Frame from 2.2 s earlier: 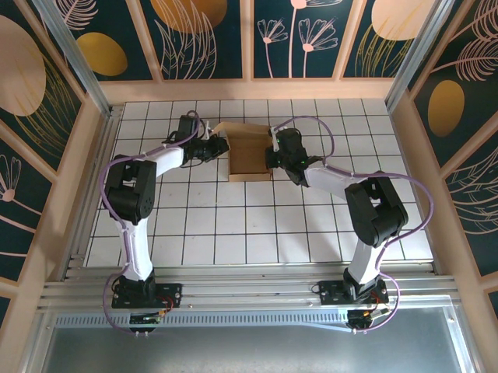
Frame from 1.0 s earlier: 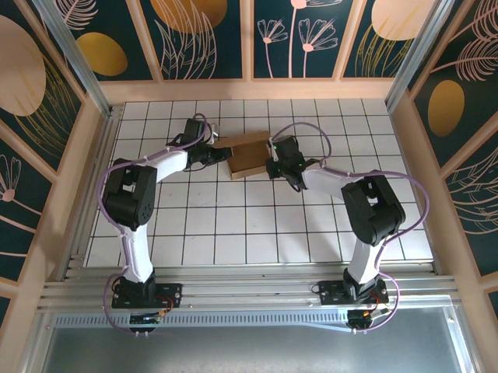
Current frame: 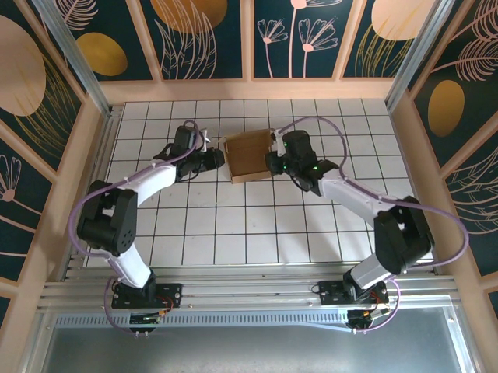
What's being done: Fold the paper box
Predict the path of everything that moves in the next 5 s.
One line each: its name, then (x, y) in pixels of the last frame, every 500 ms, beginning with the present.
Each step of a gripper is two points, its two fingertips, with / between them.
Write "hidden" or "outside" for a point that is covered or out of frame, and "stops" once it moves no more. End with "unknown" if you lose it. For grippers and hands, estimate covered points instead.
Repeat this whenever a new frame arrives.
brown cardboard box: (249, 155) (249, 155) (251, 162) (253, 168) (253, 169) (250, 168) (253, 168) (257, 168) (261, 168) (263, 166) (264, 164)
robot's left gripper: (218, 160)/(223, 159) (205, 155)/(214, 152) (192, 153)/(209, 149) (198, 161)/(216, 155) (217, 151)/(234, 145) (222, 160)/(239, 154) (218, 162)/(235, 156) (231, 164)/(244, 155) (241, 169)/(249, 159) (245, 167)/(249, 155) (248, 163)/(253, 154)
robot's right gripper: (268, 157)/(272, 156) (259, 80)/(262, 80) (254, 147)/(257, 147) (258, 167)/(262, 166) (273, 144)/(293, 150) (262, 163)/(273, 168) (272, 163)/(278, 166) (276, 163)/(280, 167) stops

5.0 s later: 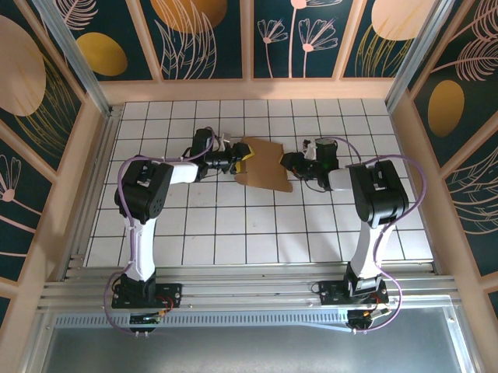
brown cardboard box: (264, 164) (264, 163) (261, 148) (261, 145) (261, 144) (263, 144) (270, 152) (283, 180) (277, 184) stops
robot's left gripper: (248, 163)/(253, 154) (248, 162)/(253, 153) (248, 152)/(248, 141) (247, 149)/(247, 137) (247, 148)/(247, 135) (247, 148)/(246, 132) (192, 109)/(198, 92) (167, 118)/(186, 109) (170, 128)/(188, 117) (185, 132)/(201, 124) (212, 139)/(230, 140)
robot's right gripper: (279, 161)/(284, 166) (288, 146)/(303, 148) (271, 186)/(288, 159) (263, 169)/(267, 143) (265, 161)/(264, 144) (265, 157)/(265, 146) (275, 166)/(275, 153) (284, 196)/(282, 182) (275, 195)/(273, 175) (271, 188)/(270, 162) (324, 135)/(344, 129)

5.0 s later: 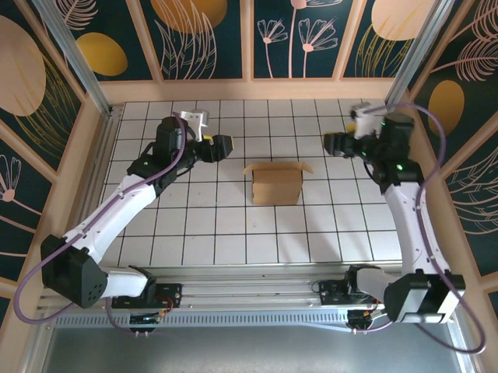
robot's left gripper: (211, 138)/(230, 140) (230, 166)/(247, 169) (240, 169)/(248, 171) (245, 170)/(247, 171) (248, 170)/(248, 170) (249, 169)/(249, 169) (251, 171)/(251, 171) (252, 171)/(252, 171) (252, 170)/(252, 170) (250, 170)/(250, 170) (249, 173)/(249, 173)
robot's right gripper: (323, 135)/(343, 128) (306, 168)/(319, 163) (305, 168)/(313, 164) (304, 169)/(308, 167) (303, 170)/(304, 169) (302, 167)/(302, 167) (301, 169)/(301, 169) (300, 172)/(300, 172) (299, 171)/(300, 171) (299, 172)/(299, 172) (295, 176)/(301, 175)

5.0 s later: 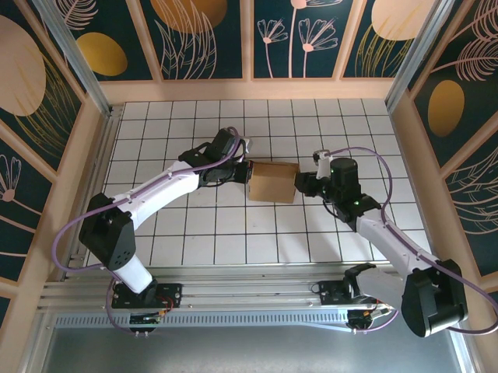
brown cardboard box: (273, 182) (273, 182) (275, 183) (275, 183) (274, 181) (272, 181) (268, 190) (265, 200) (263, 201) (258, 181) (254, 147)
robot's left gripper: (249, 173)/(249, 173) (249, 173)/(249, 173) (245, 174)/(252, 175) (231, 161)/(247, 160) (239, 167)/(252, 163) (243, 173)/(251, 170) (241, 178)/(248, 175) (221, 216)/(229, 213) (230, 199)/(242, 196) (235, 185)/(241, 182) (231, 144)/(237, 141)
robot's right gripper: (295, 176)/(302, 175) (293, 151)/(302, 154) (293, 163)/(301, 169) (292, 164)/(301, 169) (290, 164)/(300, 168) (288, 173)/(300, 179) (286, 178)/(294, 181) (280, 223)/(290, 226) (288, 208)/(296, 215) (275, 180)/(280, 184) (273, 142)/(277, 145)

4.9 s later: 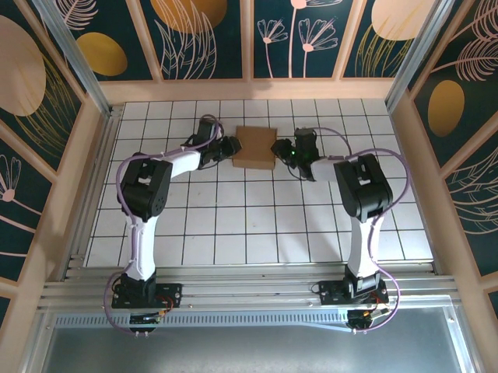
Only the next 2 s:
robot's left gripper: (232, 149)/(238, 146) (225, 144)/(235, 138) (151, 164)/(177, 156) (115, 192)/(145, 180) (128, 176)/(157, 170)
robot's right gripper: (274, 147)/(277, 150) (283, 129)/(292, 136) (337, 166)/(358, 172) (334, 172)/(359, 174) (337, 168)/(362, 171)

